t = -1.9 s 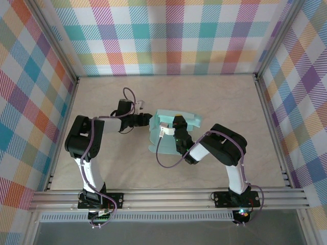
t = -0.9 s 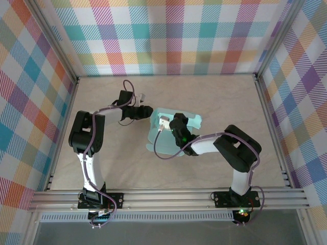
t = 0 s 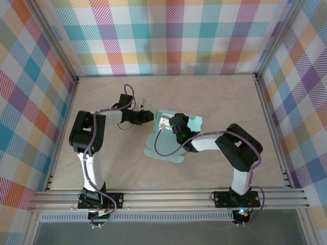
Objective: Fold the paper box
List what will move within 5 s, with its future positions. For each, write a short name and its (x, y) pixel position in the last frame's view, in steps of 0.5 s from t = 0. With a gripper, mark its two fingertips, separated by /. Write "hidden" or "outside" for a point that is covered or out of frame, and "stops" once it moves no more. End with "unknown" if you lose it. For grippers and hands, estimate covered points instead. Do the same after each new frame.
robot's right gripper: (179, 115)/(179, 115) (177, 111)/(177, 111) (174, 112)/(174, 112) (174, 114)/(174, 114) (174, 115)/(174, 115) (174, 115)/(174, 115) (174, 116)/(174, 116) (175, 116)/(175, 116) (175, 116)/(175, 116) (172, 119)/(173, 114) (172, 125)/(178, 113)

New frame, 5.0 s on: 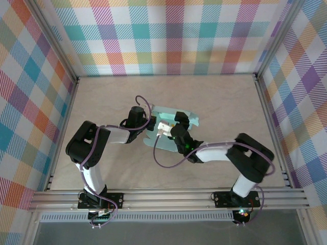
mint green paper box: (170, 128) (170, 132) (170, 135) (171, 136) (171, 136) (171, 136) (172, 136) (172, 136) (172, 136) (173, 135) (175, 135)
robot's left gripper: (155, 118)/(155, 118) (156, 119)/(156, 119) (160, 122)/(160, 122) (161, 123)/(161, 123) (160, 122)/(161, 123) (161, 122)/(162, 123) (162, 122)/(163, 123) (163, 123)/(163, 123) (164, 122)/(164, 122) (164, 122)/(165, 123) (166, 124)/(166, 125)
robot's right gripper: (172, 124)/(177, 113) (173, 111)/(187, 101) (170, 106)/(181, 107) (163, 111)/(170, 112) (162, 113)/(167, 114) (163, 114)/(167, 115) (163, 114)/(167, 115) (163, 113)/(167, 115) (166, 112)/(168, 115) (170, 112)/(175, 118) (178, 117)/(181, 121)

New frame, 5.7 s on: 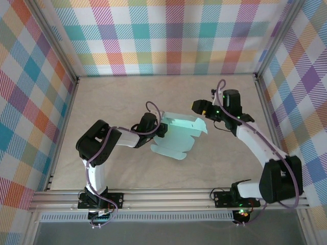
mint green paper box: (177, 134) (181, 127) (183, 119) (183, 114) (182, 110) (182, 108) (182, 109) (182, 111) (181, 113) (182, 115) (181, 116)
robot's left gripper: (166, 126)/(167, 126) (170, 122)/(170, 121) (171, 118)/(172, 118) (171, 117)/(171, 117) (171, 113)/(171, 113) (171, 113)/(171, 112) (172, 113)/(172, 113) (172, 113)/(172, 113) (172, 114)/(172, 114) (170, 116)/(171, 116) (170, 117)/(170, 117)
robot's right gripper: (191, 106)/(199, 109) (206, 115)/(215, 117) (208, 116)/(217, 120) (205, 109)/(212, 113) (201, 100)/(203, 103) (204, 101)/(207, 106) (198, 101)/(200, 105) (194, 101)/(196, 104) (192, 105)/(193, 106) (193, 109)/(193, 109) (194, 111)/(194, 111)

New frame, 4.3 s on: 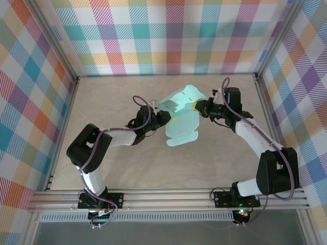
mint green paper box: (181, 114) (182, 116) (181, 116) (179, 116) (177, 117) (176, 117) (176, 117) (175, 117) (176, 118) (179, 120) (181, 121)
robot's left gripper: (171, 115)/(171, 115) (170, 116)/(171, 116) (169, 117)/(170, 117) (166, 115)/(166, 115) (162, 113)/(162, 113) (161, 113)/(162, 113) (160, 114)/(161, 114) (160, 114)/(161, 114) (161, 115)/(161, 115) (165, 117)/(165, 117) (167, 117)/(167, 117)
robot's right gripper: (192, 107)/(193, 107) (193, 110)/(194, 110) (194, 108)/(197, 112) (202, 100)/(209, 103) (175, 90)/(185, 91) (175, 95)/(180, 96) (174, 96)/(177, 96) (176, 96)/(176, 96) (174, 93)/(184, 95) (210, 92)/(215, 95) (194, 100)/(197, 102)

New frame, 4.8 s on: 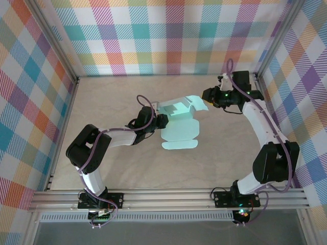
robot's right gripper: (201, 97)/(204, 99) (188, 105)/(191, 106) (186, 109)/(189, 108) (188, 109)/(191, 107) (188, 108)/(191, 107) (190, 105)/(192, 104) (192, 104)/(193, 103) (191, 103)/(192, 102) (192, 100)/(192, 100) (191, 101)/(192, 100) (189, 104)/(193, 101)

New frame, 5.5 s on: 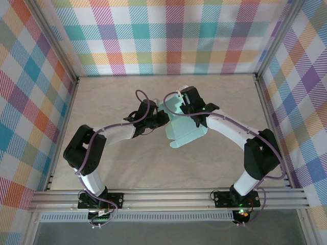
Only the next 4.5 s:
robot's left gripper: (169, 118)/(169, 118) (168, 119)/(168, 119) (167, 121)/(167, 121) (165, 121)/(166, 120) (165, 121)/(165, 120) (165, 123)/(166, 123) stops
robot's right gripper: (187, 103)/(192, 100) (189, 103)/(191, 102) (189, 104)/(190, 103) (184, 107)/(190, 103) (181, 106)/(189, 102) (181, 109)/(190, 105) (191, 107)/(199, 106) (189, 108)/(194, 107) (186, 110)/(190, 109) (187, 110)/(189, 109)

